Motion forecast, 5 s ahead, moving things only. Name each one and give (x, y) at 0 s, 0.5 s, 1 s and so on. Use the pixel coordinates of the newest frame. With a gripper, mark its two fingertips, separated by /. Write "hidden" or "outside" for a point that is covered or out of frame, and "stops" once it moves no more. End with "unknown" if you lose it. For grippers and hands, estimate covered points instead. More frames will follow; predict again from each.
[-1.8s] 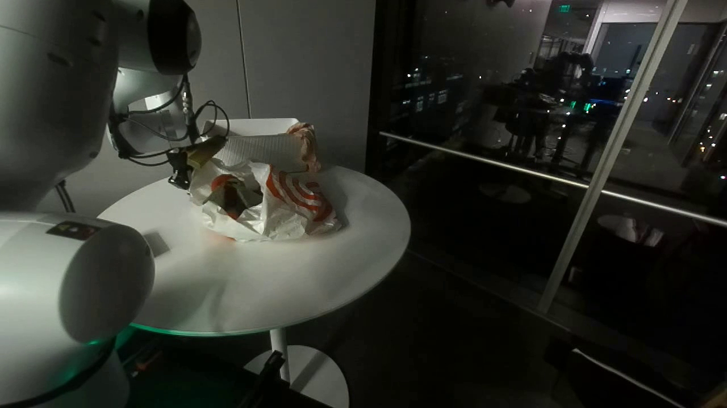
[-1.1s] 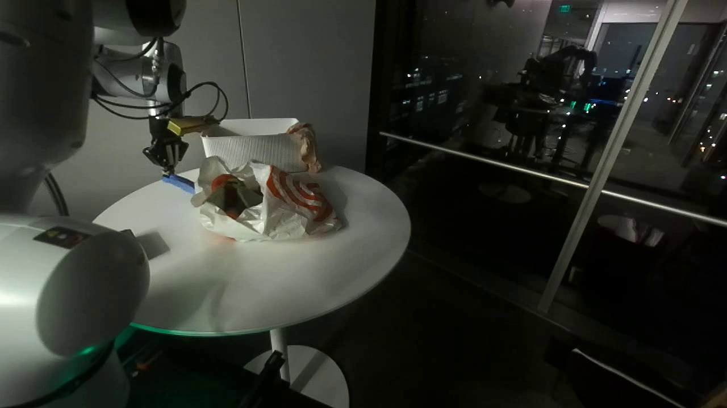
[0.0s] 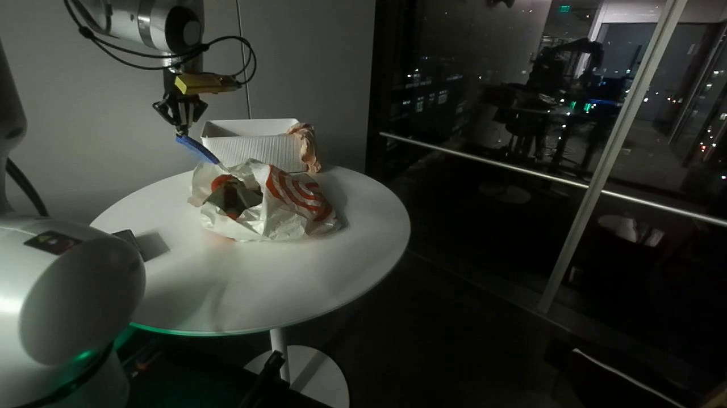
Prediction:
blue brush: (199, 150) (221, 173) (215, 186) (203, 196) (190, 213) stops
gripper: (184, 137)/(182, 137) (206, 167)/(204, 167) (228, 180)/(227, 181) (233, 175)/(219, 181) (210, 156)/(178, 162) (208, 157)/(176, 166) (190, 198)/(153, 201) (180, 242)/(137, 246) (168, 247)/(123, 253) (160, 244)/(114, 250) (134, 255)/(83, 264)

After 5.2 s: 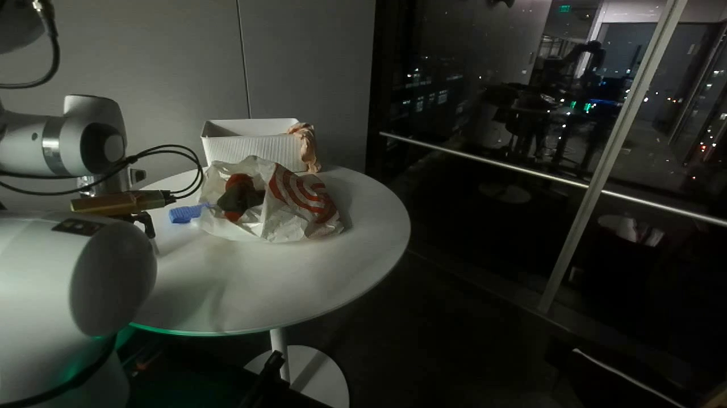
dark gray block: hidden hidden hidden hidden hidden (197, 202) (202, 201) (207, 201) (210, 201) (212, 202) (219, 200)
gripper: (139, 257)/(90, 269) (143, 260)/(96, 275) (145, 256)/(109, 267) (149, 243)/(122, 251) (188, 214)/(164, 220) (217, 199)/(197, 209) (203, 206)/(185, 218) (223, 203)/(209, 216) (233, 201)/(221, 215) (228, 204)/(215, 219) (234, 199)/(221, 212)

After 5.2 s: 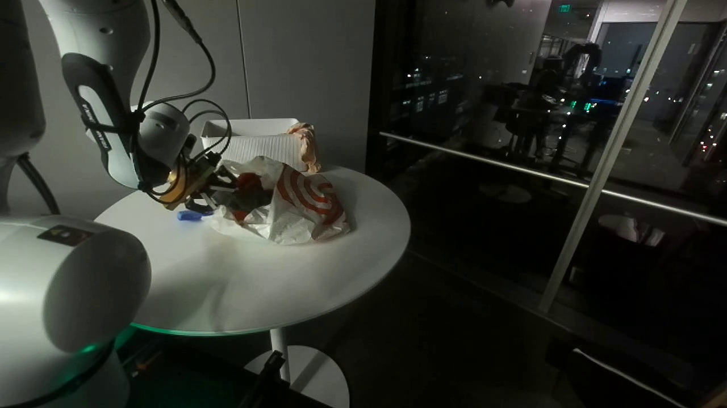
blue brush: (197, 214) (194, 215) (194, 215) (194, 215) (194, 215) (194, 215) (194, 215) (193, 217) (189, 218) (183, 218) (176, 214)
white and red plastic bag: (277, 203) (279, 203) (278, 203) (278, 203) (278, 203) (278, 203) (278, 203) (279, 204) (277, 205) (269, 208) (261, 211)
gripper: (240, 198)/(227, 211) (245, 199)/(222, 220) (236, 180)/(215, 204) (222, 197)/(198, 222) (221, 215)/(201, 244) (215, 206)/(199, 236) (217, 206)/(203, 235) (229, 208)/(216, 234) (230, 222)/(224, 233) (209, 235)/(206, 238) (194, 232)/(190, 235)

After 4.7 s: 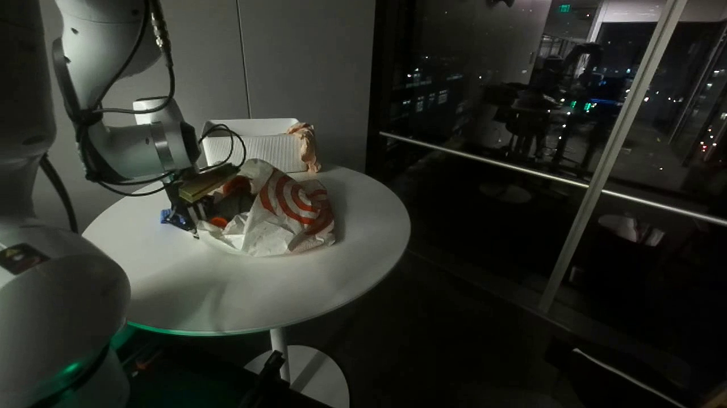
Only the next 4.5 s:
blue brush: (179, 216) (174, 212) (166, 212) (162, 215) hidden hidden hidden hidden hidden hidden
white and red plastic bag: (265, 210) (260, 211) (254, 213) (233, 216) (202, 219) (208, 219) (214, 220) (217, 219) stops
gripper: (202, 235)/(198, 238) (192, 228)/(189, 230) (188, 210)/(184, 213) (163, 200)/(161, 202) (124, 179)/(121, 180) (169, 201)/(166, 203) (196, 203)/(191, 206) (188, 214)/(170, 219) (181, 221)/(153, 227) (186, 194)/(149, 208)

